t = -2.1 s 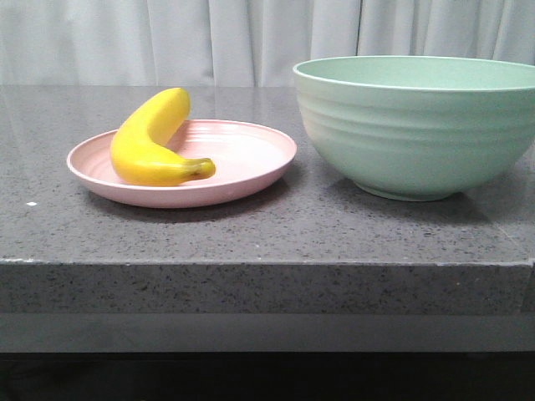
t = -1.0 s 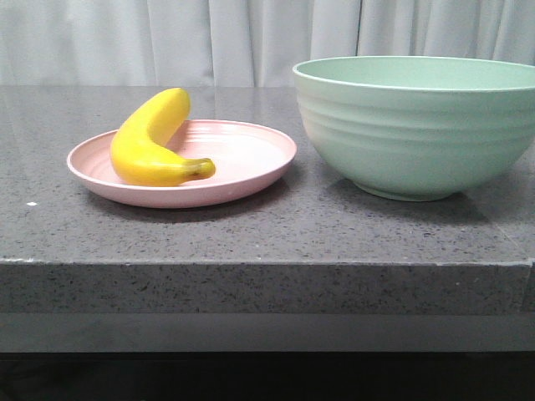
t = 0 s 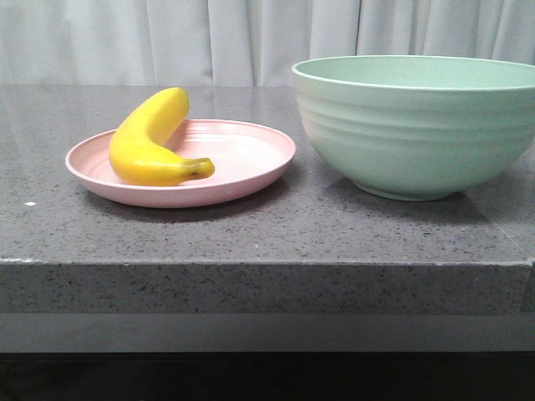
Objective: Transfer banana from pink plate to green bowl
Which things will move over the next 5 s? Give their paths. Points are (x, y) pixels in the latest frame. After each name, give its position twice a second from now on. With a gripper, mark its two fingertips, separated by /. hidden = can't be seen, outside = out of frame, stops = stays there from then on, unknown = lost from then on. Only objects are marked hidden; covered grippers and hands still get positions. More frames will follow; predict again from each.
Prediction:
yellow banana: (152, 140) (152, 140) (152, 140) (152, 140) (152, 140) (155, 144) hidden hidden hidden hidden (301, 2)
robot's left gripper: outside outside outside/(24, 84) (127, 165)/(188, 161) (143, 202)/(202, 199) (149, 212)/(205, 210) (171, 199)/(202, 199) (198, 42)/(231, 34) outside outside outside

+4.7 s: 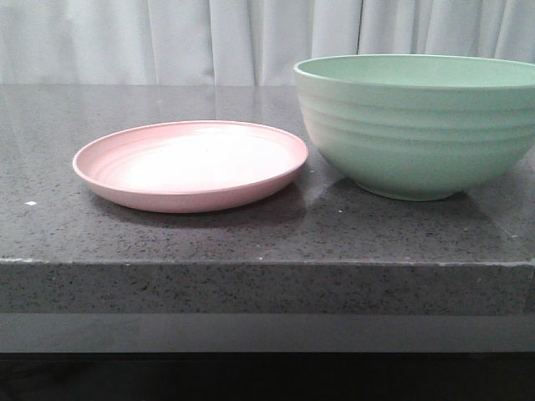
yellow banana: hidden (301, 2) (363, 66) (384, 92) (379, 95) stops
robot's right gripper: outside outside outside (413, 50)/(446, 58) outside outside outside outside outside outside outside

